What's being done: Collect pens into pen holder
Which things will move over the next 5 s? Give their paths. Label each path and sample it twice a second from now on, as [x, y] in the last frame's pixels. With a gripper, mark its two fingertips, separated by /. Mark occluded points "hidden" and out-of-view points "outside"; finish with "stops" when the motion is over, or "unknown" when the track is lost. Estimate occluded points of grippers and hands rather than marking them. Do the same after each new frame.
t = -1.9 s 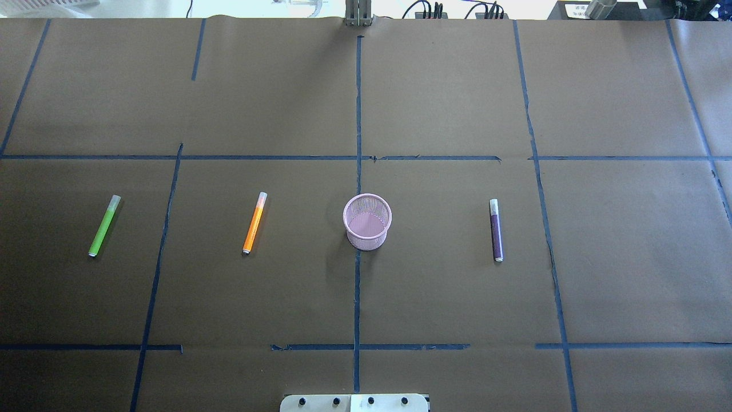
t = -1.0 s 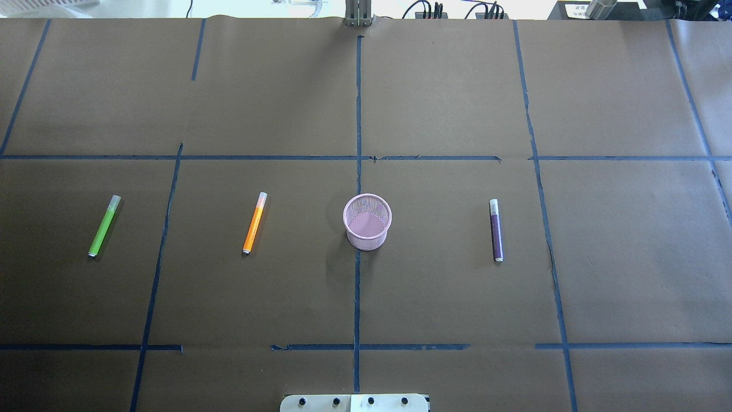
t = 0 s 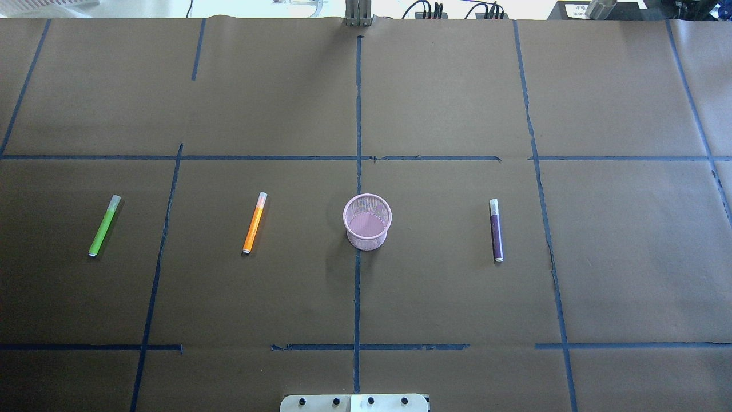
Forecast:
green highlighter pen: [104, 225] [104, 225] [104, 225] [104, 225] [104, 225] [105, 225] [108, 222] [133, 207] [209, 178] [262, 178] [315, 177]
robot's left gripper: outside outside outside/[18, 208] [52, 210]/[90, 218] [84, 217]/[122, 224] [96, 223]/[117, 227] [106, 223]/[113, 225] [132, 204]/[138, 206] [215, 173]/[222, 176] [279, 166]/[287, 169] [314, 168]/[323, 172]

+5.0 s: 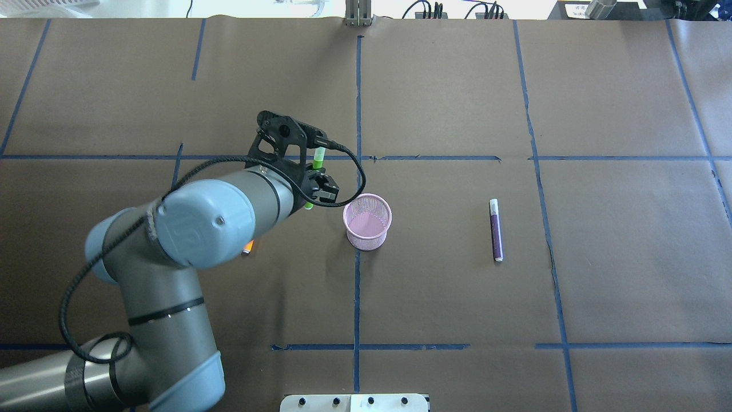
green highlighter pen: [315, 177] [339, 179] [360, 185] hidden [369, 214] stops
robot's left gripper: [313, 168]/[322, 171] [337, 165]/[346, 168] [356, 181]/[365, 183] [357, 190]/[374, 195] [348, 183]/[390, 193] [328, 170]/[372, 183] [311, 172]/[357, 186] [311, 173]/[357, 187] [289, 171]/[334, 185] [271, 177]/[315, 192] [269, 178]/[312, 193]

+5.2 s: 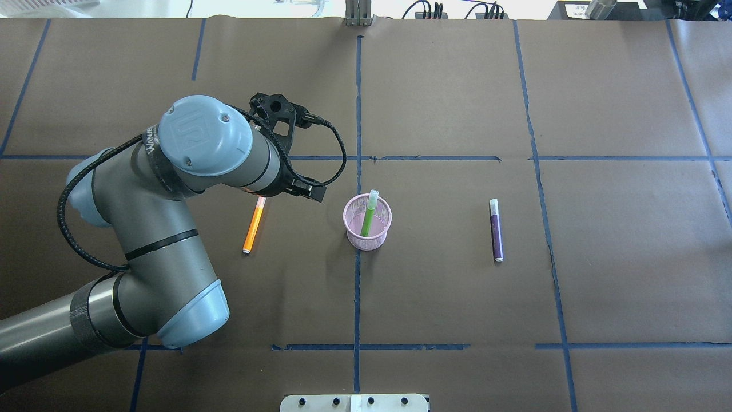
yellow highlighter pen: hidden hidden hidden [693, 183] [589, 179] [484, 175] [407, 174] [378, 182] [368, 199] [366, 211] [367, 213]
robot's left gripper: [269, 178]/[312, 193] [269, 177]/[313, 193] [254, 184]/[298, 199] [238, 196]/[281, 211] [209, 213]/[255, 227] [205, 218]/[251, 233] [210, 219]/[255, 234] [216, 218]/[261, 234] [219, 218]/[263, 233] [232, 211]/[273, 228] [236, 205]/[275, 219]
robot's right gripper: outside outside outside [693, 177]/[700, 176] [578, 169]/[585, 169] [472, 172]/[479, 171] [402, 174]/[411, 173] [373, 177]/[382, 177] [364, 194]/[374, 194] [353, 198]/[387, 197] [388, 189]/[431, 191]

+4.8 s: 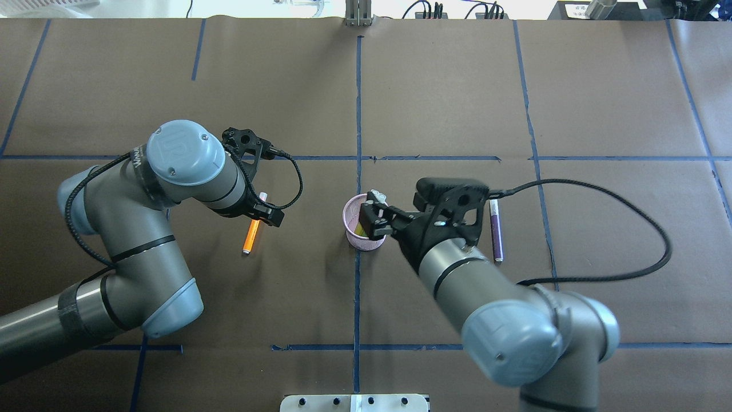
orange highlighter pen: [255, 223] [255, 223] [255, 223] [255, 223] [257, 223] [268, 207] [292, 178] [331, 168] [351, 173] [348, 188] [355, 202]
robot's left gripper: [232, 206]/[272, 221] [244, 210]/[281, 221] [245, 214]/[280, 224] [248, 217]/[274, 224] [256, 219]/[267, 222] [266, 205]/[273, 206] [293, 173]/[301, 174] [327, 157]/[335, 157] [348, 169]/[356, 169] [344, 181]/[353, 181] [347, 186]/[358, 186]
robot's right gripper: [370, 197]/[413, 197] [438, 169]/[481, 175] [511, 177]/[556, 182] [525, 188]/[571, 189] [524, 190]/[570, 190] [519, 200]/[565, 200] [509, 221]/[554, 218] [497, 223]/[543, 219] [492, 223]/[537, 218] [489, 224]/[534, 220] [484, 228]/[527, 223]

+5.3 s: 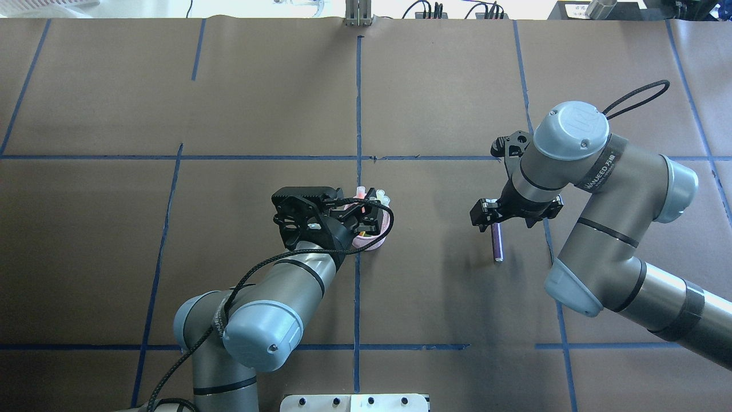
purple highlighter pen: [496, 230] [496, 230] [496, 230] [496, 230] [492, 228] [467, 214] [424, 196] [394, 187] [386, 184] [383, 194] [380, 204]
robot's left gripper: [347, 190]/[372, 190] [341, 179]/[379, 180] [292, 175]/[326, 181] [284, 174]/[317, 179] [283, 174]/[316, 179] [276, 172]/[310, 177] [228, 169]/[265, 172] [186, 169]/[227, 173] [177, 174]/[221, 179] [177, 178]/[223, 184] [179, 181]/[224, 187]
robot's right gripper: [482, 228]/[525, 224] [477, 228]/[519, 224] [472, 224]/[513, 222] [479, 224]/[505, 224] [486, 223]/[494, 223] [466, 209]/[474, 210] [419, 186]/[428, 188] [389, 178]/[398, 181] [384, 176]/[393, 179] [381, 186]/[390, 188] [380, 190]/[390, 192]

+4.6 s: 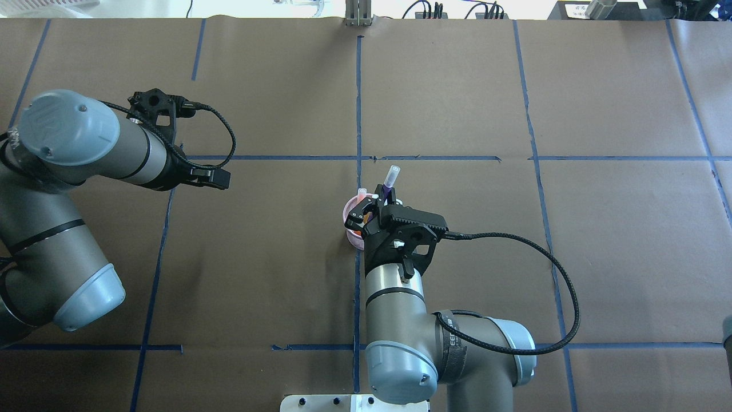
purple highlighter pen: [382, 197] [379, 207] [377, 215] stops
robot's left gripper: [178, 179]/[223, 185] [179, 182]/[224, 187] [176, 182]/[221, 189] [126, 175]/[170, 189] [33, 147]/[76, 166] outside outside outside outside outside outside
robot's right gripper: [380, 189]/[390, 191] [380, 190]/[390, 192] [368, 184]/[408, 193] [415, 173]/[464, 183] [509, 164]/[559, 166] [657, 159]/[706, 149] outside outside stops

